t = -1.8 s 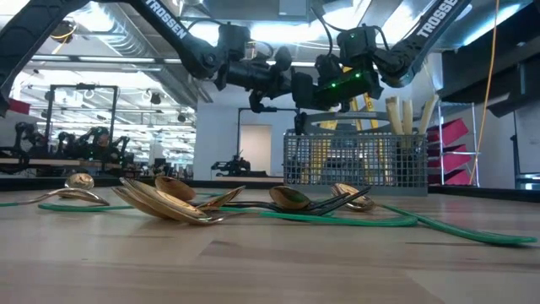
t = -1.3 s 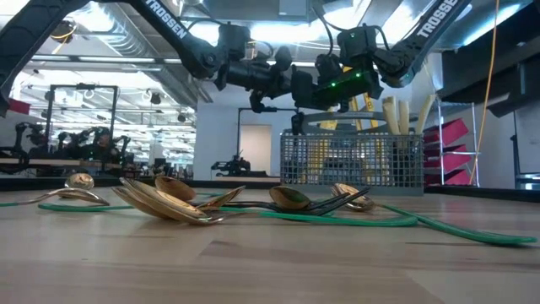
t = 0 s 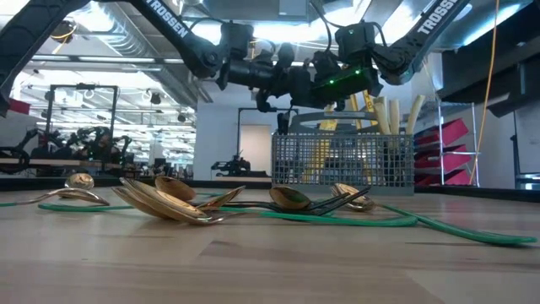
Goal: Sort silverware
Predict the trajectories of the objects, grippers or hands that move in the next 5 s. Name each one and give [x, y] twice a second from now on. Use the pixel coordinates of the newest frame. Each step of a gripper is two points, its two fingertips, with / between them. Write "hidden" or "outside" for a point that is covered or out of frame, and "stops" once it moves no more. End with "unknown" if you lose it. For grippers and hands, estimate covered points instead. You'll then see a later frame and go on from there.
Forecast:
black fork: [291, 103] [289, 103] [292, 102] [293, 101] [293, 112] [292, 138] [292, 138] [292, 138] [292, 139] [292, 141] [290, 144]
robot's left gripper: [305, 85]/[305, 85] [314, 78]/[314, 78] [318, 73]/[318, 73] [316, 78]/[316, 78] [312, 91]/[315, 82] [297, 77]/[302, 64] [276, 25]/[279, 12] [256, 51]/[258, 36] [249, 77]/[252, 63] stops
robot's right gripper: [291, 102]/[292, 102] [288, 101]/[288, 101] [291, 94]/[292, 94] [292, 99]/[292, 99] [291, 96]/[293, 97] [289, 98]/[296, 100] [303, 63]/[309, 66] [306, 78]/[310, 84] [297, 102]/[301, 106] [303, 107]/[309, 111] [309, 112]/[309, 112]

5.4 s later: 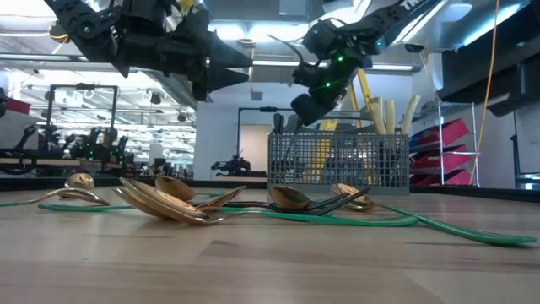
green-handled gold spoon: [186, 192] [186, 192] [186, 192] [186, 192] [186, 192] [186, 192] [186, 192] [186, 192] [183, 192] [170, 191] [169, 190]
robot's left gripper: [249, 78]/[252, 65] [249, 77]/[252, 65] [248, 80]/[252, 68] [237, 108]/[239, 98] [218, 120]/[218, 111] [206, 120]/[200, 113] [191, 124]/[184, 122] [152, 131]/[144, 124] [152, 128]/[144, 121] [151, 129]/[144, 123] [150, 136]/[143, 134]
robot's right gripper: [305, 123]/[305, 123] [295, 127]/[295, 127] [274, 111]/[274, 111] [280, 112]/[280, 112] [260, 105]/[260, 105] [234, 127]/[231, 124] [223, 169]/[216, 165] [205, 170]/[199, 166] [214, 181]/[206, 176] [200, 190]/[198, 189] [201, 168]/[201, 168]

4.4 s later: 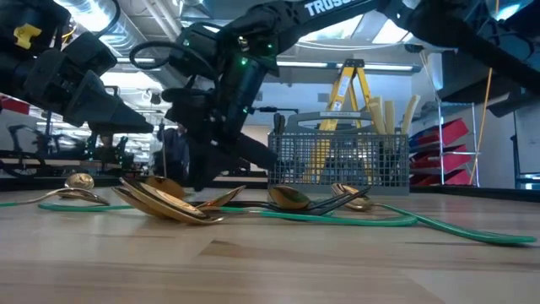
green-handled gold spoon: [170, 191] [169, 190] [168, 190] [168, 190] [168, 190] [168, 190] [223, 193] stops
robot's left gripper: [151, 129]/[144, 123] [151, 131]/[143, 126] [164, 140]/[155, 140] [188, 155]/[170, 159] [183, 186]/[156, 190] [181, 203]/[170, 204] [232, 149]/[231, 149] [256, 156]/[255, 156] [243, 164]/[243, 163] [230, 186]/[231, 188] [220, 194]/[219, 198]
robot's right gripper: [198, 188]/[194, 185] [201, 182]/[199, 181] [247, 184]/[247, 184] [272, 174]/[272, 174] [330, 161]/[330, 161] [378, 148]/[378, 148] [406, 127]/[406, 127] [434, 92]/[434, 92] [432, 84]/[432, 84] [425, 79]/[425, 79] [407, 89]/[407, 89]

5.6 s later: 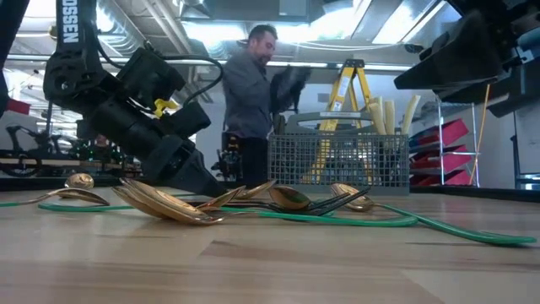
green-handled gold spoon: [223, 193] [223, 193] [249, 147] [289, 88] [300, 65] [308, 91] [300, 114] [309, 123] [319, 144] [306, 151] [305, 152]
robot's left gripper: [221, 209]/[221, 210] [221, 202]/[221, 202] [254, 153]/[254, 153] [297, 93]/[297, 93] [295, 60]/[295, 60] [307, 91]/[307, 91] [295, 116]/[295, 116] [304, 125]/[304, 125] [315, 118]/[308, 124] [303, 109]/[299, 117] [287, 52]/[289, 55]
robot's right gripper: [396, 86]/[396, 86] [403, 95]/[403, 95] [431, 156]/[431, 156] [444, 178]/[444, 178] [431, 155]/[431, 155] [433, 149]/[433, 149] [428, 139]/[428, 139] [416, 156]/[416, 156] [417, 161]/[417, 161] [419, 161]/[419, 161] [423, 160]/[423, 160]

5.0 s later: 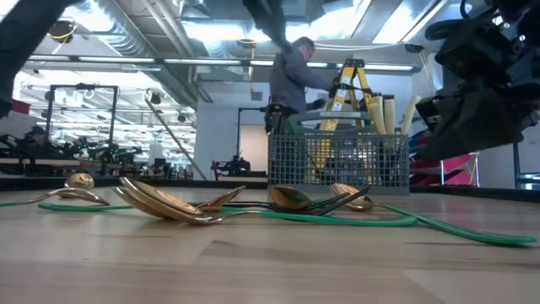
green-handled gold spoon: [426, 217] [426, 217] [426, 217] [426, 217] [426, 217] [420, 218] [391, 52] [329, 10] [300, 96] [301, 126] [302, 146]
robot's left gripper: [287, 52]/[289, 55] [318, 33]/[310, 21] [373, 23]/[375, 10] [289, 34]/[289, 19] [258, 33]/[253, 17] [257, 40]/[252, 25] [257, 36]/[252, 22] [256, 36]/[251, 22] [254, 54]/[249, 42] [251, 72]/[246, 64] [251, 72]/[246, 64]
robot's right gripper: [423, 160]/[423, 160] [411, 135]/[410, 136] [416, 173]/[390, 159] [412, 177]/[379, 165] [402, 218]/[377, 215] [389, 230]/[387, 230] [391, 82]/[391, 82] outside [296, 93]/[296, 93] [299, 121]/[299, 121] [303, 124]/[301, 124]

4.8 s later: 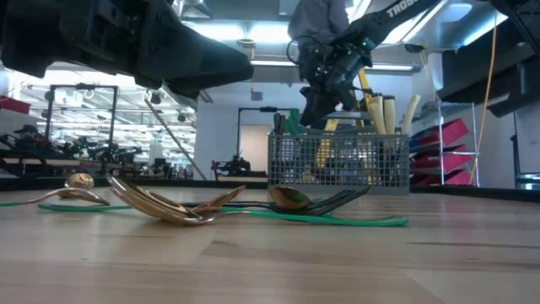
green-handled gold spoon: [298, 199] [298, 199] [298, 199] [298, 199] [297, 199] [302, 191] [318, 184] [318, 196] [310, 203] stops
black fork: [277, 204] [277, 204] [277, 204] [277, 204] [277, 204] [281, 197] [290, 161] [288, 109] [277, 86] [275, 79] [270, 88]
robot's left gripper: [251, 72]/[246, 64] [251, 73]/[246, 65] [235, 108]/[227, 107] [193, 119]/[183, 116] [191, 122]/[182, 120] [191, 123]/[182, 120] [192, 122]/[183, 120] [192, 122]/[184, 120] [191, 126]/[183, 124] [207, 131]/[208, 129] [209, 145]/[210, 143]
robot's right gripper: [302, 123]/[300, 123] [307, 110]/[303, 108] [304, 109]/[296, 108] [283, 154]/[274, 150] [279, 215]/[269, 210] [285, 221]/[284, 221] [298, 154]/[297, 154] [280, 108]/[280, 108] [262, 63]/[262, 63] [274, 60]/[274, 60] [269, 79]/[269, 79]

